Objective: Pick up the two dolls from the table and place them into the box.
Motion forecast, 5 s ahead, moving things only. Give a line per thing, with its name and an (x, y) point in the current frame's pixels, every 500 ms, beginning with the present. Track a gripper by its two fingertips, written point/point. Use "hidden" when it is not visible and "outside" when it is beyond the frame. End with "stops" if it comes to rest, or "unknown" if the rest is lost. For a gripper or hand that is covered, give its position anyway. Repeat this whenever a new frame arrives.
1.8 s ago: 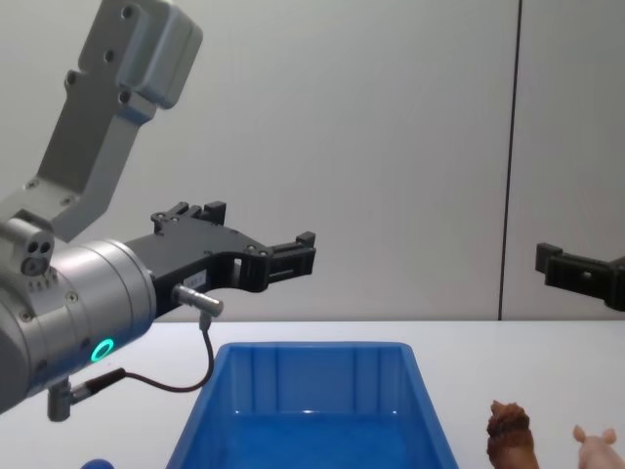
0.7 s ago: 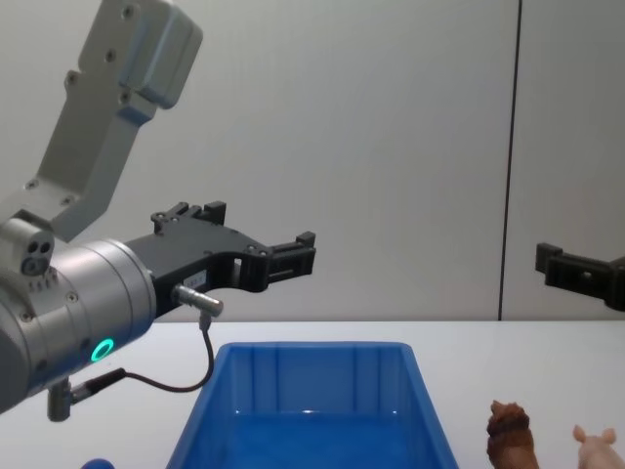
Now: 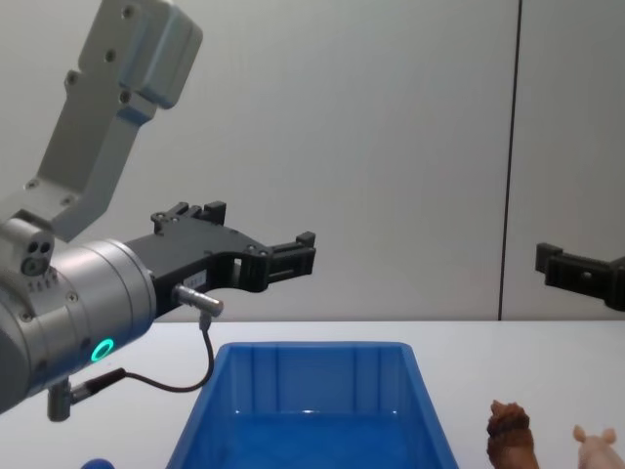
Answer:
pink toy pig: (599, 453) (599, 453) (599, 453) (599, 453) (599, 453) (599, 453) (598, 453) (598, 450) (586, 402) (499, 380) (402, 362)
robot's right gripper: (540, 260)/outside (540, 260)/outside (553, 291)/outside (567, 346)/outside (575, 413)/outside (574, 466)/outside outside outside (569, 428)/(606, 420) (489, 362)/(523, 353) (383, 341)/(414, 331)

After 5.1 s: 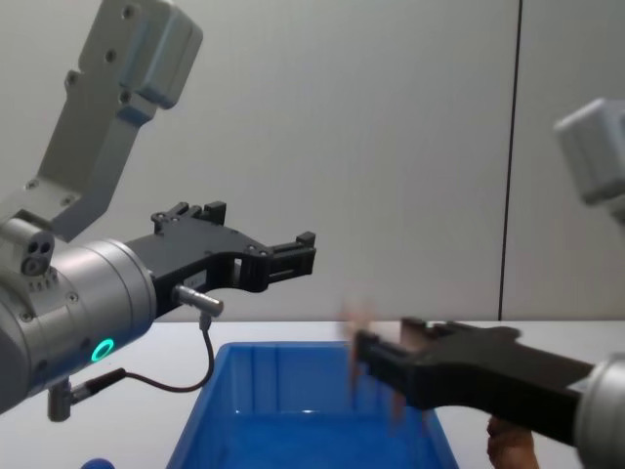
brown toy lion: (511, 441) (511, 441) (511, 441) (511, 441) (511, 441) (511, 441) (514, 441) (512, 418) (504, 380) (409, 406) (330, 428)
robot's right gripper: (366, 342)/(399, 332) (316, 366)/(386, 344) (366, 361)/(449, 337) (454, 370)/(546, 349) (488, 427)/(583, 407) outside/(581, 456) outside outside (494, 406)/(522, 401) (420, 331)/(446, 325) (341, 332)/(394, 320)

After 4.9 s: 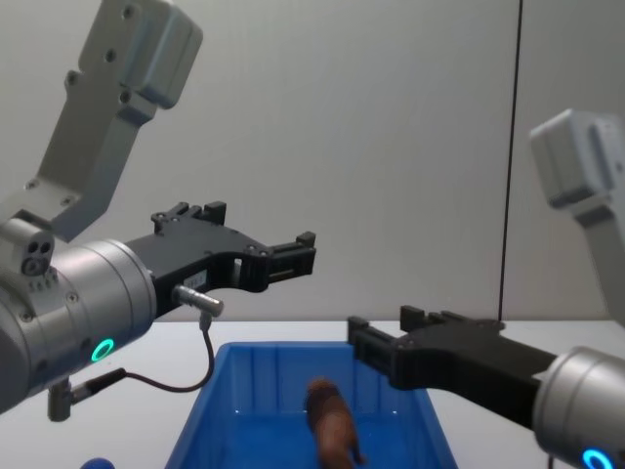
brown toy lion: (333, 426) (320, 437) (307, 448) stops
robot's left gripper: (219, 214)/(302, 245) (219, 214)/(302, 245) (219, 214)/(302, 245) (219, 214)/(302, 245) (213, 218)/(296, 249) (165, 251)/(250, 279) (100, 314)/(187, 336) (50, 375)/(140, 394) (34, 430)/(126, 446) (55, 462)/outside (92, 458)/(120, 463)
robot's right gripper: (353, 330)/(397, 320) (336, 320)/(414, 303) (418, 311)/(505, 297) (495, 330)/(590, 317) (518, 336)/(616, 323) (526, 338)/(623, 326) stops

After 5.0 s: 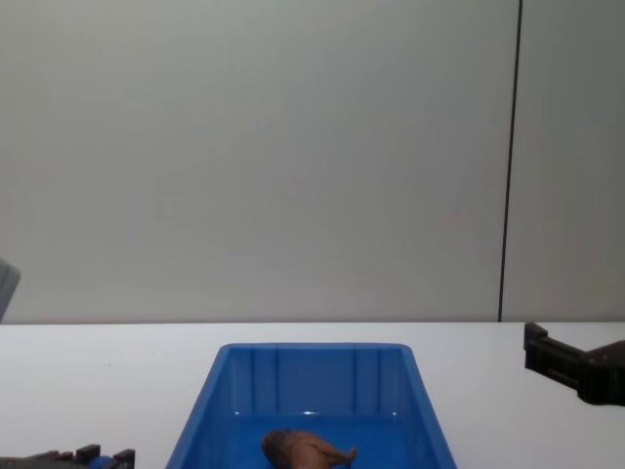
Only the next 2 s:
blue rounded toy: (103, 464) (114, 449) (137, 353) (202, 378) (267, 403)
robot's left gripper: (92, 458)/(120, 463) (105, 418)/(123, 422) (139, 313)/(150, 316) (206, 248)/(218, 252) (276, 214)/(322, 231)

